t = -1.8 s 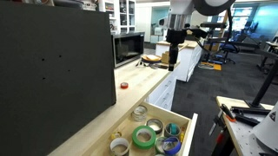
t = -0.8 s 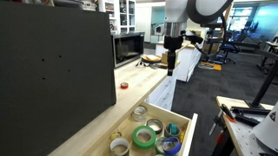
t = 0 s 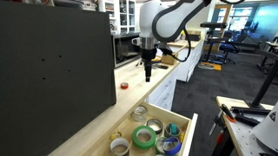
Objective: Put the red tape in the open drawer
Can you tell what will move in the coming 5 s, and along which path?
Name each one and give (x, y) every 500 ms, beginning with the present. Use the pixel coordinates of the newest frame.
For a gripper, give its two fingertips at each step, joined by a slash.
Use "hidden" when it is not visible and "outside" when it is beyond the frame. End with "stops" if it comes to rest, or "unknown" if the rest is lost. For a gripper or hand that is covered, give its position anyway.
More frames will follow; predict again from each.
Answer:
gripper: (147, 73)/(148, 81) (142, 73)/(144, 81) (142, 74)/(144, 82) (138, 70)/(141, 78) (133, 74)/(137, 82) (127, 78)/(131, 85) (125, 81)/(130, 88) (124, 84)/(130, 91) (124, 86)/(127, 89) (125, 86)/(126, 87) (125, 85)/(126, 86)

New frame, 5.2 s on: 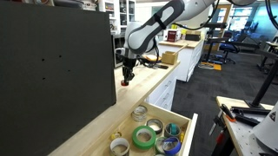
small red tape roll: (125, 83) (131, 80) (139, 82) (148, 88) (154, 95) (157, 103) (160, 110) (162, 118) (158, 120) (152, 118) (151, 118)
gripper: (126, 83)/(127, 85) (132, 80)/(133, 81) (141, 82)/(142, 84) (149, 89)/(151, 90) (156, 96)/(158, 97) (158, 103)/(159, 105) (161, 109)/(162, 111) (165, 120)/(166, 122) (158, 120)/(159, 122) (152, 118)/(153, 120) (151, 120)/(152, 122)

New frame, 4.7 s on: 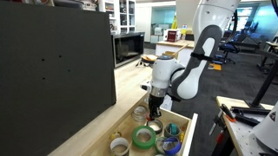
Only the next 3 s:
small red tape roll: (150, 117) (152, 119) (153, 121) (155, 125) stops
gripper: (151, 118)/(152, 120) (152, 120)/(152, 122) (154, 121)/(155, 123) (156, 125)/(158, 128) (154, 119)/(158, 128) (154, 111)/(160, 123) (153, 99)/(158, 110)

